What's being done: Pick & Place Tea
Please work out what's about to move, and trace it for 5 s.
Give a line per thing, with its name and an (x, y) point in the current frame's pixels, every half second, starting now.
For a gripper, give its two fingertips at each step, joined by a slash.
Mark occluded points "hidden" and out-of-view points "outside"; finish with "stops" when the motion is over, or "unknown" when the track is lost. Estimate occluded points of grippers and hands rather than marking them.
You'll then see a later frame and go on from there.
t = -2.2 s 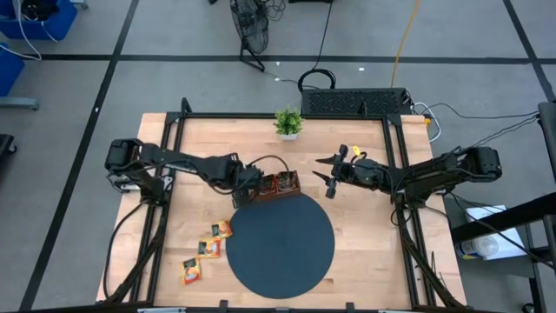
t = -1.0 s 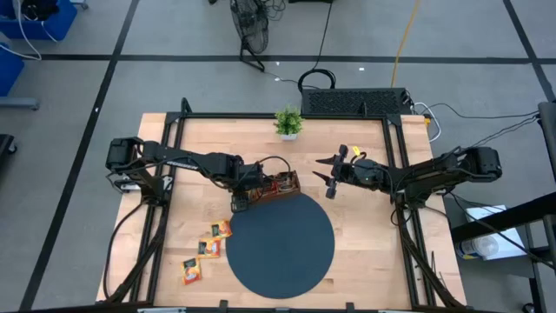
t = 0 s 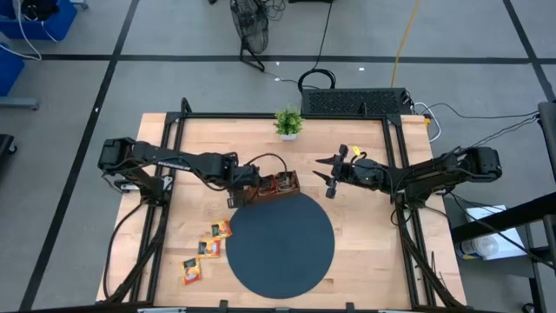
round dark blue mat: (280, 246) (280, 246) (280, 246) (280, 246) (280, 246) (280, 246) (280, 246) (275, 247) (268, 248) stops
robot's left gripper: (239, 181)/(239, 182) (241, 181)/(241, 181) (243, 183)/(243, 184) (242, 180)/(243, 185) (239, 180)/(243, 191) (225, 215)/(233, 224) (229, 224)/(235, 236) (225, 226)/(230, 237) (207, 217)/(213, 228) (204, 219)/(210, 231) (203, 223)/(209, 234)

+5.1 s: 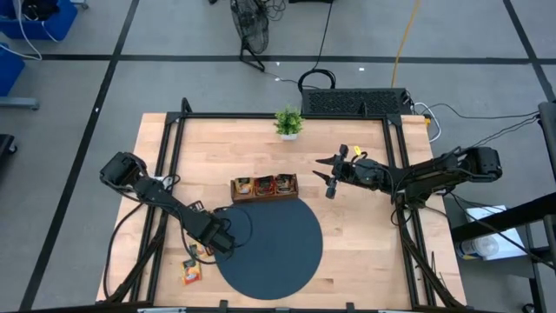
robot's left gripper: (203, 223)/(208, 234) (203, 225)/(204, 226) (219, 198)/(219, 199) (236, 183)/(236, 184) (240, 184)/(240, 186) (237, 181)/(239, 191) (240, 188)/(240, 189) (244, 192)/(244, 192) (242, 200)/(242, 200) (242, 186)/(242, 186) (240, 180)/(240, 180)

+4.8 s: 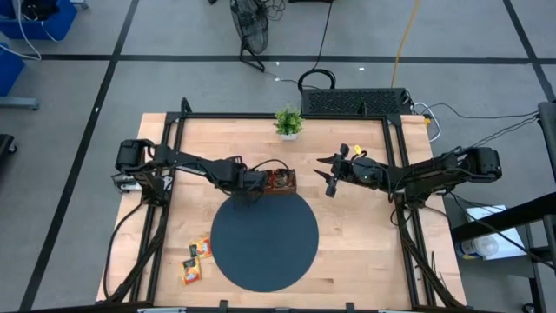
robot's left gripper: (242, 182)/(242, 182) (246, 181)/(246, 182) (215, 226)/(220, 234) (198, 234)/(207, 248) (203, 240)/(210, 252) (200, 242)/(201, 244) (212, 187)/(212, 189) (244, 169)/(243, 171) (248, 176)/(246, 180) (248, 170)/(245, 181) (226, 166)/(235, 175)

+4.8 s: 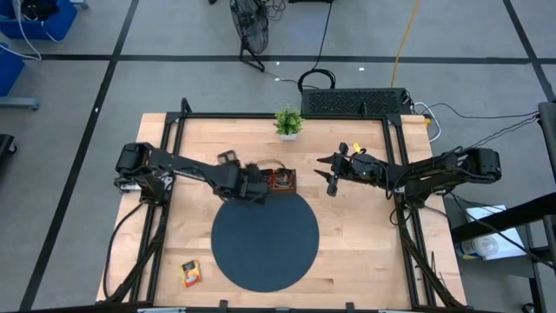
robot's left gripper: (236, 164)/(240, 175) (232, 171)/(240, 179) (236, 176)/(244, 182) (241, 179)/(246, 184) (236, 182)/(236, 182) (229, 185)/(229, 185) (232, 169)/(232, 170) (233, 165)/(234, 168) (217, 162)/(221, 172) (206, 240)/(217, 243) (192, 279)/(204, 279)

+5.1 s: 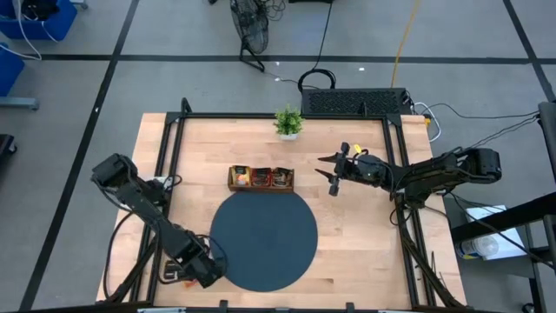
robot's left gripper: (192, 279)/(204, 278) (193, 281)/(205, 279) (192, 288)/(203, 287) (199, 287)/(199, 287) (191, 240)/(191, 240) (232, 170)/(232, 170) (239, 174)/(240, 174) (240, 184)/(240, 184) (240, 184)/(244, 187) (244, 180)/(254, 189) (263, 176)/(270, 191)

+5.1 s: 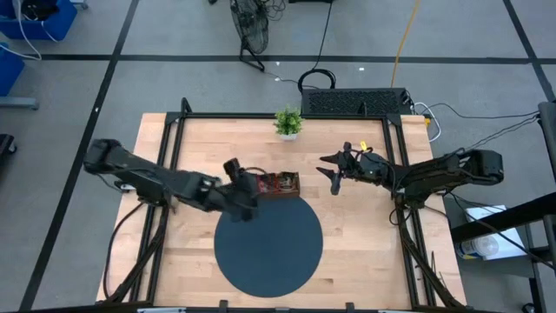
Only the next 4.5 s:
robot's left gripper: (260, 174)/(267, 190) (236, 164)/(239, 179) (219, 167)/(220, 181) (214, 168)/(216, 181) stops
robot's right gripper: (315, 166)/(318, 158) (333, 168)/(335, 160) (344, 168)/(346, 160) (350, 175)/(350, 166) stops

